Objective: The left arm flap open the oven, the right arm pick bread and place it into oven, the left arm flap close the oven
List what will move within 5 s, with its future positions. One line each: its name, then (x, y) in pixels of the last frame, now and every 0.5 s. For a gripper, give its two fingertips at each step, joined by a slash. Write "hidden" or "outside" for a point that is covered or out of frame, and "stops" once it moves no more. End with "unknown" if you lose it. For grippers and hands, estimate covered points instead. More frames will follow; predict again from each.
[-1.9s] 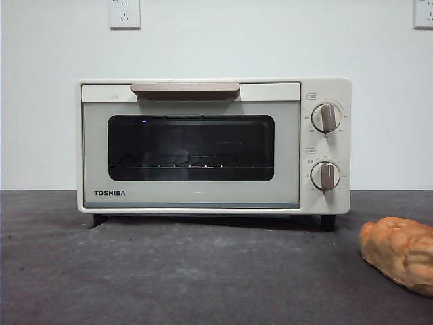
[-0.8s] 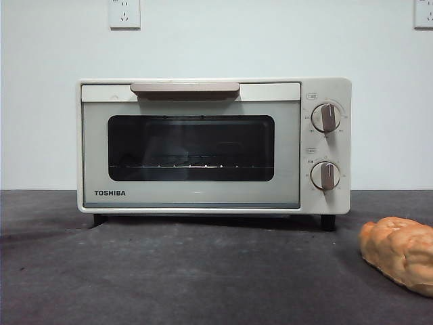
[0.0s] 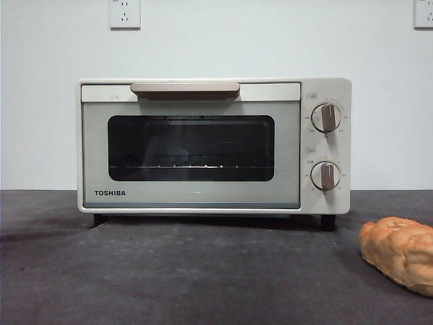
golden bread loaf: (405, 256) (405, 256) (405, 256) (405, 256) (405, 256) (405, 256) (404, 256) (400, 198) (398, 92) (404, 28) (409, 6)
left gripper: outside outside outside outside outside outside outside outside (106, 11)/(109, 7) (147, 18)/(151, 13) (174, 56)/(178, 51)
right gripper: outside outside (421, 60)/(432, 58) (401, 139)/(432, 136) (373, 227)/(432, 221) (375, 247)/(425, 238) (386, 251)/(413, 241) (385, 192)/(408, 183) (378, 87)/(405, 77) (388, 21)/(414, 13) outside

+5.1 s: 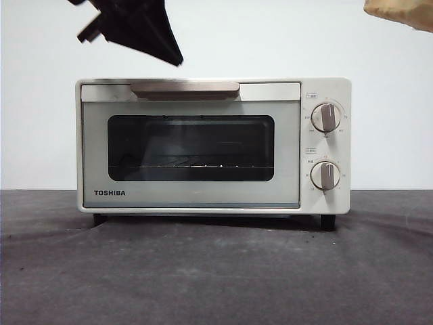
golden bread loaf: (410, 3) (410, 3) (410, 3) (410, 3) (409, 3) (396, 15) (349, 53) (225, 139) (229, 146) (228, 150) (219, 156)
oven door with glass window: (191, 146) (191, 146) (191, 146) (188, 148) (181, 184) (177, 227) stops
left gripper: (177, 65)/(182, 60) (182, 75)/(187, 71) (184, 84)/(189, 80) (184, 98)/(191, 94) (169, 128)/(178, 124) (120, 111)/(130, 108) (62, 49)/(70, 46) outside outside outside outside
right gripper: outside outside outside outside outside outside (325, 43)/(357, 33) (212, 124)/(242, 127) (221, 131)/(248, 139) (210, 139)/(253, 152) (203, 96)/(254, 118)

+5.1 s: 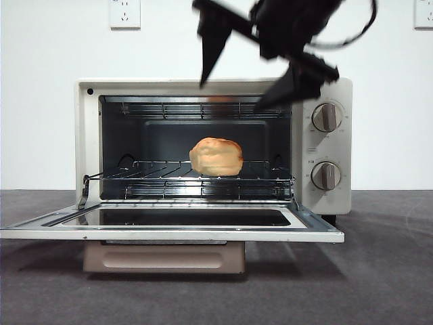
golden bread loaf: (216, 157) (216, 157) (216, 157) (217, 156) (219, 152) (219, 145) (220, 151) stops
oven door with glass window: (177, 226) (177, 226) (177, 226) (177, 224) (180, 201) (188, 144) stops
left gripper: outside (11, 108)/(20, 102) (29, 198)/(37, 192) (46, 239)/(53, 233) (54, 219)/(60, 213) (71, 148)/(73, 142) (71, 105)/(74, 99) (67, 55)/(70, 50) outside outside outside
right gripper: (202, 87)/(254, 111) (277, 0)/(321, 21) outside outside outside outside outside outside outside outside outside

